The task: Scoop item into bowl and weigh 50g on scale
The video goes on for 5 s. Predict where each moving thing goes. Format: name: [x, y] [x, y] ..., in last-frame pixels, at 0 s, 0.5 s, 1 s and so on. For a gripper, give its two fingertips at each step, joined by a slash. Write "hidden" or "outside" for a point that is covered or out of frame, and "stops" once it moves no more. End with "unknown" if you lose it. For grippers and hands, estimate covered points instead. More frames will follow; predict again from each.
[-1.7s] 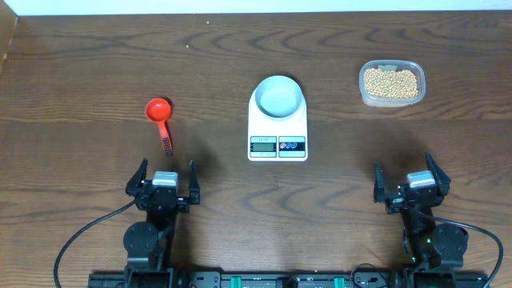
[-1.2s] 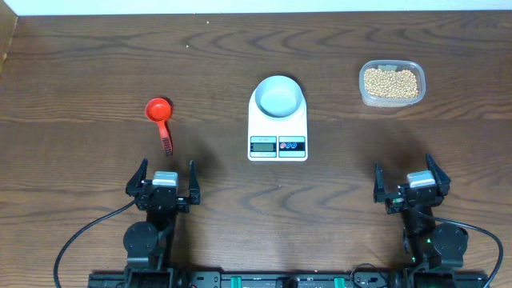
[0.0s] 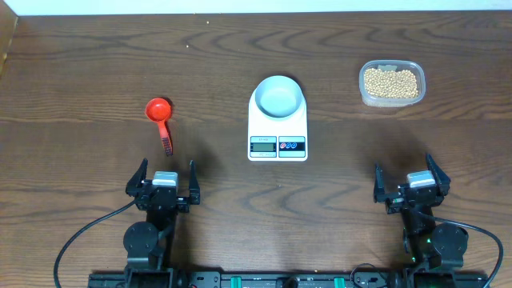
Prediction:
robot's left gripper: [149, 161]/[191, 164] [149, 161]/[191, 164] [148, 161]/[191, 164] [149, 161]/[191, 164] [149, 161]/[191, 164] [149, 161]/[191, 164] [152, 159]/[195, 164] [151, 139]/[194, 145] [150, 102]/[194, 109] [135, 66]/[178, 71] [127, 56]/[166, 58]

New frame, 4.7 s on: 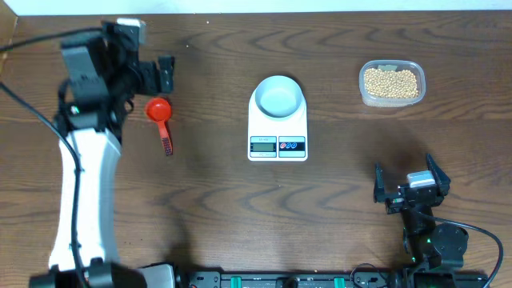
red measuring scoop: [161, 122] [161, 122] [161, 122] [161, 122] [161, 122] [161, 122] [162, 122] [163, 122] [161, 95] [175, 84] [196, 84]
robot's left gripper: [129, 55]/[171, 58] [127, 55]/[167, 57] [126, 61]/[162, 61] [134, 94]/[157, 89] [142, 109]/[160, 104] [145, 112]/[160, 108] [149, 112]/[158, 110] [154, 114]/[155, 113] [150, 96]/[151, 95] [158, 90]/[158, 89] [185, 93]/[185, 91]

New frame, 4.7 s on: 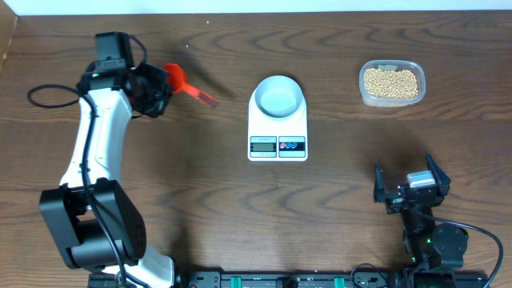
red measuring scoop: [186, 84] [202, 85] [202, 81] [200, 70] [202, 62] [204, 55] [210, 56] [216, 56] [223, 57] [232, 59] [251, 64]
robot's left gripper: [172, 91]/[172, 90] [189, 93]/[189, 92] [190, 90]/[190, 89] [189, 77]/[189, 76] [186, 65]/[186, 64] [198, 66]/[198, 64] [207, 66]/[207, 65] [206, 66]/[206, 65] [212, 68]/[212, 66] [220, 69]/[220, 67] [239, 73]/[239, 72]
robot's right gripper: [377, 164]/[423, 156] [376, 165]/[422, 155] [362, 170]/[405, 154] [358, 157]/[399, 136] [351, 118]/[385, 98] [348, 96]/[380, 78] [346, 92]/[376, 79] [332, 88]/[359, 75] [317, 80]/[340, 69] [292, 83]/[302, 66] [271, 85]/[281, 73]

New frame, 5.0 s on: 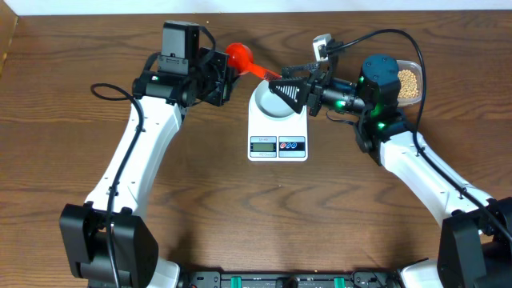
red measuring scoop: [251, 64] [267, 69] [268, 71] [268, 73] [268, 74] [286, 73] [317, 70] [347, 69] [368, 86] [379, 93] [383, 94]
robot's left gripper: [239, 73]/[239, 72] [254, 78]/[254, 77] [253, 82]/[254, 80] [257, 84]/[257, 82] [257, 84]/[257, 82] [254, 103]/[264, 63] [244, 98]/[267, 67] [239, 88]/[272, 76] [238, 87]/[272, 78] stops
robot's right gripper: [271, 85]/[281, 73] [273, 81]/[278, 77] [274, 82]/[276, 80] [276, 81]/[276, 81] [276, 82]/[276, 82] [288, 76]/[288, 76] [331, 66]/[331, 66] [353, 75]/[353, 75] [377, 96]/[377, 96] [385, 101]/[385, 101] [388, 100]/[388, 100]

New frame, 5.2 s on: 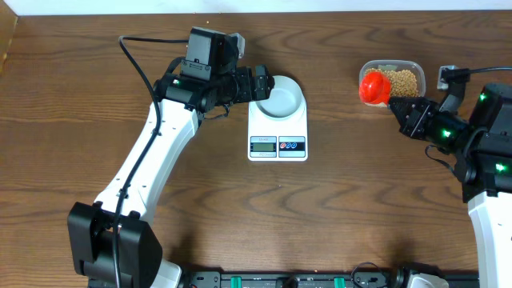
red measuring scoop: [386, 94] [392, 94] [397, 94] [402, 95] [406, 96] stops
robot's left gripper: [237, 87]/[272, 82] [236, 85]/[272, 87] [236, 93]/[271, 100] [254, 104]/[284, 114] [277, 141]/[306, 150] [283, 144]/[312, 153] stops
robot's right gripper: [390, 100]/[390, 100] [394, 100]/[394, 100] [411, 98]/[411, 98] [411, 100]/[411, 100] stops

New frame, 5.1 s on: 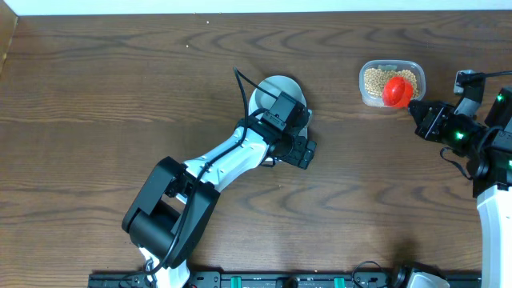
red measuring scoop: [407, 98] [407, 98] [408, 98] [411, 98] [412, 98] [413, 98] [413, 98] [413, 98] [413, 99] [415, 101] [417, 103]
robot's left gripper: [284, 146]/[312, 157] [285, 144]/[313, 155] [285, 131]/[316, 145] [271, 131]/[301, 151] [256, 127]/[287, 150] [254, 127]/[285, 151] [243, 117]/[276, 141] stops
robot's right gripper: [410, 104]/[410, 104] [410, 104]/[410, 104] [412, 104]/[412, 104] [413, 103]/[413, 103] [414, 104]/[414, 104] [415, 104]/[415, 104] [415, 104]/[415, 104] [415, 104]/[415, 104] [414, 104]/[414, 104] [413, 108]/[413, 108] [426, 96]/[426, 96]

